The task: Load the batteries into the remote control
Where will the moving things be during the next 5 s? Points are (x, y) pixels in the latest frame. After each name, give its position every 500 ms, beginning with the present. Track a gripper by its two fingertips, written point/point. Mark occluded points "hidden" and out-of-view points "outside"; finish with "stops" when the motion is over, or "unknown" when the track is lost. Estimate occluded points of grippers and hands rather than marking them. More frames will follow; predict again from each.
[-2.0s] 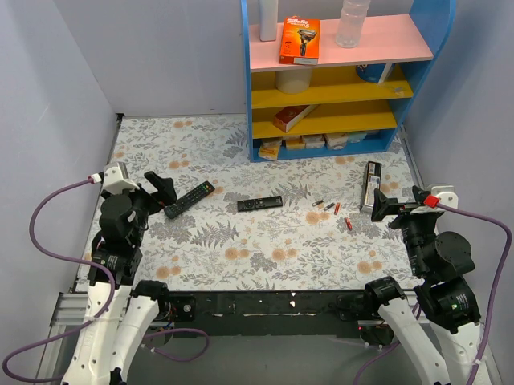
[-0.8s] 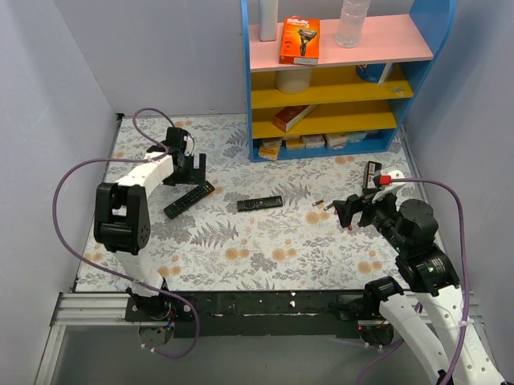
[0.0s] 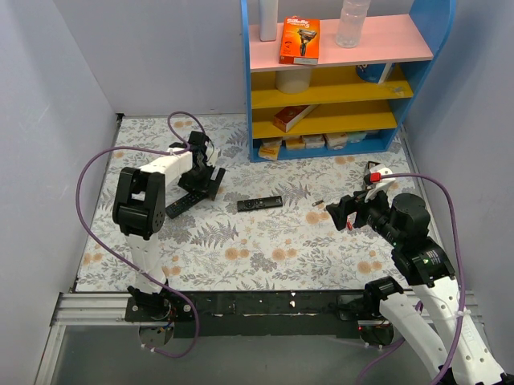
long black remote control: (190, 200) (198, 213) (230, 203) (259, 198) (268, 195) (271, 196) (264, 189) (268, 191) (269, 192) (261, 195) (251, 198)
robot's left gripper: (192, 193)/(213, 200) (201, 205)/(213, 208) (226, 192)/(237, 192) (256, 184)/(262, 186) (267, 181)/(270, 186) (270, 179)/(272, 185) (259, 170)/(272, 172) (261, 190)/(281, 183) (268, 185)/(280, 181) (270, 187)/(273, 186) (250, 189)/(253, 189)
robot's right gripper: (327, 205)/(352, 193) (323, 211)/(347, 197) (304, 227)/(319, 213) (289, 226)/(296, 209) (271, 221)/(271, 204) (269, 219)/(267, 209) (261, 210)/(267, 199) (268, 212)/(279, 204) (268, 214)/(279, 206) (265, 213)/(280, 202) (262, 198)/(286, 191)

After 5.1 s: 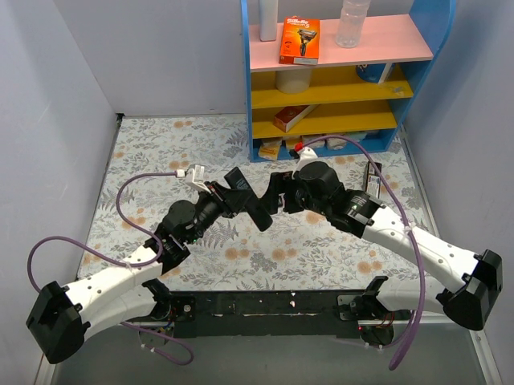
black battery cover: (260, 219) (258, 215) (257, 213) (257, 212) (257, 211) (256, 213) (256, 214) (255, 212) (251, 212) (249, 215) (257, 217)
robot's left gripper: (249, 189)/(251, 189) (245, 185)/(248, 185) (245, 185)/(248, 186) (246, 183)/(249, 184) (246, 183)/(249, 184) (248, 184)/(251, 185) (249, 188)/(252, 188) (251, 191)/(254, 192) (246, 185)/(250, 186) (248, 187)/(251, 188) (261, 189)/(264, 191)
robot's right gripper: (260, 201)/(283, 197) (253, 201)/(271, 201) (254, 202)/(265, 204) (256, 199)/(269, 202) (255, 196)/(266, 200) (256, 199)/(265, 202) (256, 205)/(264, 208) (258, 209)/(263, 211) (264, 218)/(273, 219) (263, 230)/(271, 204) (262, 233)/(263, 203)

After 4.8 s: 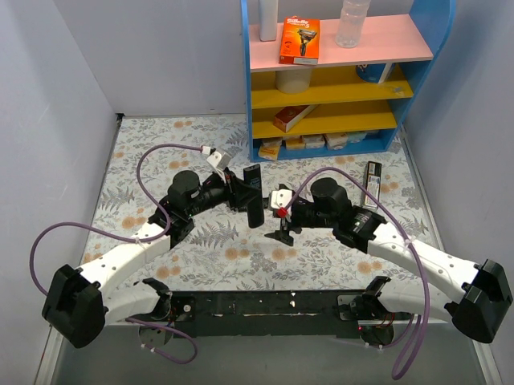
long black remote control: (254, 197) (258, 197) (258, 198) (257, 199) (256, 201) (255, 205) (254, 215) (253, 214) (252, 213) (253, 213) (248, 213)
black battery cover: (255, 217) (259, 219) (258, 220) (257, 221) (256, 222) (254, 226) (253, 235) (252, 234) (253, 232) (257, 232) (267, 231)
robot's left gripper: (258, 188)/(261, 190) (263, 189)/(265, 191) (263, 190)/(265, 191) (263, 190)/(265, 192) (262, 192)/(264, 194) (260, 196)/(263, 198) (259, 207)/(261, 209) (259, 207)/(261, 209) (256, 206)/(259, 208) (256, 205)/(259, 207) (251, 202)/(254, 203)
robot's right gripper: (264, 234)/(267, 205) (258, 231)/(258, 207) (261, 229)/(261, 207) (260, 231)/(259, 210) (259, 230)/(258, 212) (257, 227)/(257, 216) (256, 231)/(256, 227) (258, 232)/(258, 229) (261, 235)/(261, 231) (264, 231)/(265, 228) (263, 225)/(276, 210)

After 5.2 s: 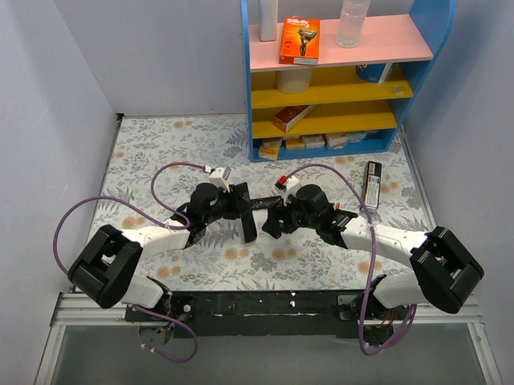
long black remote control: (246, 213) (233, 220) (231, 225) (234, 230) (236, 231) (236, 232) (237, 232) (237, 233) (238, 231) (242, 224) (249, 210)
small black battery: hidden hidden hidden (328, 207) (328, 207) (328, 207) (328, 208) (327, 209) (323, 210) (319, 211) hidden
small black battery: hidden hidden hidden (318, 203) (318, 203) (318, 203) (314, 199) (309, 193) (303, 187) (296, 180) (291, 173)
robot's left gripper: (247, 204)/(250, 204) (233, 212)/(236, 211) (232, 215)/(234, 215) (237, 221)/(239, 221) (239, 222)/(241, 222) (239, 222)/(241, 223) (239, 223)/(242, 223) (240, 223)/(242, 224) (240, 223)/(242, 223) (244, 214)/(246, 214) (252, 197)/(253, 198)
robot's right gripper: (263, 227)/(278, 216) (274, 221)/(292, 212) (311, 204)/(333, 199) (328, 201)/(343, 193) (331, 207)/(342, 199) (329, 205)/(339, 195) (325, 210)/(333, 200) (323, 210)/(327, 204) (322, 208)/(323, 207) (304, 199)/(305, 198) (275, 199)/(276, 198)

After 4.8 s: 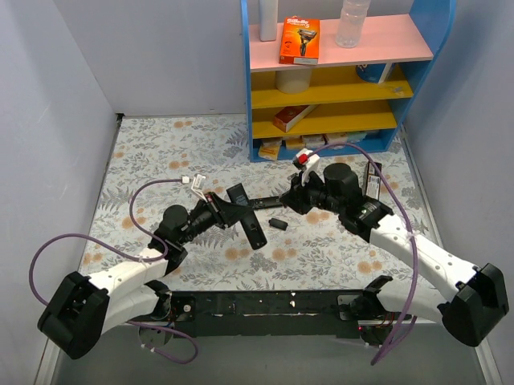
long black remote control: (247, 217) (255, 197) (255, 192) (253, 190) (252, 189) (251, 189) (251, 188) (251, 188) (253, 188) (256, 193) (259, 196)
small black battery: (292, 176) (288, 169) (284, 164) stops
robot's left gripper: (249, 206)/(250, 206) (256, 187)/(258, 187) (258, 181)/(259, 182) (257, 180)/(258, 180) (256, 179)/(257, 179) (255, 178)/(257, 178) (255, 179)/(257, 179) (255, 179)/(256, 179) (254, 178)/(256, 178) (259, 183)/(260, 183) (263, 186)/(265, 186)
robot's right gripper: (281, 197)/(282, 196) (267, 199)/(268, 198) (264, 202)/(266, 201) (263, 204)/(264, 203) (262, 206)/(263, 205) (261, 206)/(264, 204) (260, 208)/(264, 204) (259, 213)/(267, 205) (263, 216)/(276, 200) (269, 209)/(273, 191) (267, 217)/(267, 206)

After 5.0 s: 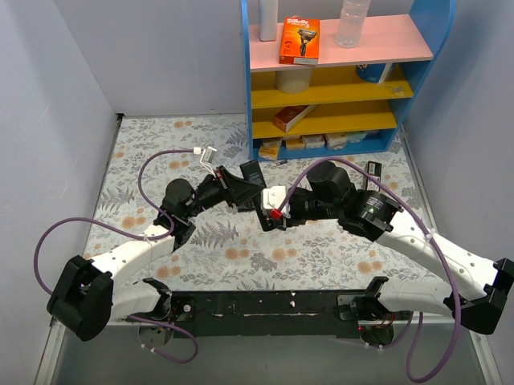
long black remote control: (259, 196) (260, 197) (261, 197) (262, 196) (261, 193) (253, 197) (239, 209) (233, 214) (228, 217) stops
small black battery: hidden hidden hidden hidden hidden hidden (249, 226) (243, 231) (239, 235) stops
robot's left gripper: (263, 185)/(264, 186) (265, 186)/(266, 187) (266, 186)/(267, 187) (266, 186)/(267, 186) (265, 179)/(266, 180) (260, 180)/(261, 181) (235, 202)/(238, 201) (232, 205)/(234, 204) stops
robot's right gripper: (267, 217)/(266, 206) (264, 216)/(264, 208) (264, 216)/(263, 212) (265, 215)/(265, 214) (268, 220)/(268, 219) (269, 228)/(269, 208) (275, 192)/(294, 172) (281, 181)/(302, 173) (271, 169)/(292, 164) (273, 162)/(292, 159) (280, 161)/(291, 160)

